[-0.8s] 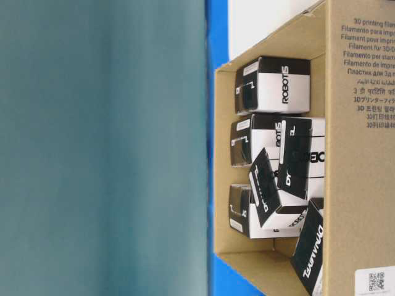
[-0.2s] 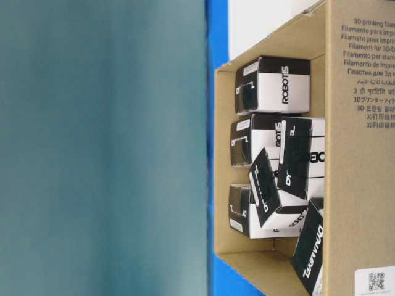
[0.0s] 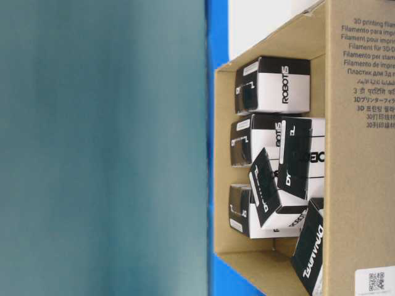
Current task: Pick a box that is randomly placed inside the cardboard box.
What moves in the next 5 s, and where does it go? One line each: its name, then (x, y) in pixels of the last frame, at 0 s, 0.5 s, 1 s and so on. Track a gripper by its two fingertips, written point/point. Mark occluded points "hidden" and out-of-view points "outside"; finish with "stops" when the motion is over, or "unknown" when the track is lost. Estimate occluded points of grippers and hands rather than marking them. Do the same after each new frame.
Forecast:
black and white ROBOTIS box: (273, 86) (273, 86) (273, 86) (273, 86) (273, 86) (271, 85) (270, 83) (274, 81) (285, 79) (291, 79) (260, 86)
black robot gripper: outside (98, 44)/(94, 47) (154, 97)/(150, 98) (205, 90)/(190, 98) (250, 85)/(228, 98) (265, 86)/(241, 93) (271, 82)/(245, 87) (267, 82)/(246, 84) (286, 75)/(258, 81) (304, 73)/(270, 80) (270, 82)/(243, 89)

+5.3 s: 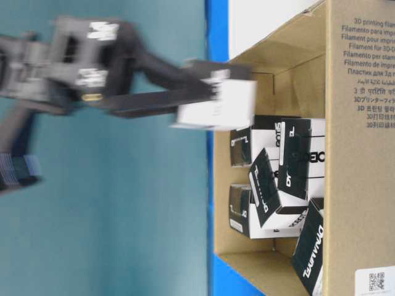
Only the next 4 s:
black and white ROBOTIS box: (214, 96) (162, 43) (156, 9) (220, 6) (255, 8) (263, 9) stops
black robot gripper: (218, 91)/(199, 101) (165, 35)/(147, 48) (161, 0)/(142, 12) (228, 1)/(206, 10) (262, 1)/(236, 15) (206, 4)/(185, 20) (104, 10)/(98, 27) outside outside

